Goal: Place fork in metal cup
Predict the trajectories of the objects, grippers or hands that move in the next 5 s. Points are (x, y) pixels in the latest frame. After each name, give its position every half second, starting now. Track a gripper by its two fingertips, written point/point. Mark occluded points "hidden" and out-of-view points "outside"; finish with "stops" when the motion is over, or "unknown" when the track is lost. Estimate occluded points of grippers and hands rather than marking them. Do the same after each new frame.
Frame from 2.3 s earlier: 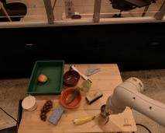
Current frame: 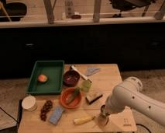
metal fork: (107, 118) (106, 117) (106, 116) (106, 114) (108, 114) (111, 115) (113, 115) stops
robot's right gripper: (109, 113)/(107, 112) (109, 112)/(107, 111) (109, 112)/(105, 110) (114, 112)/(99, 107) (117, 112)/(98, 104) stops

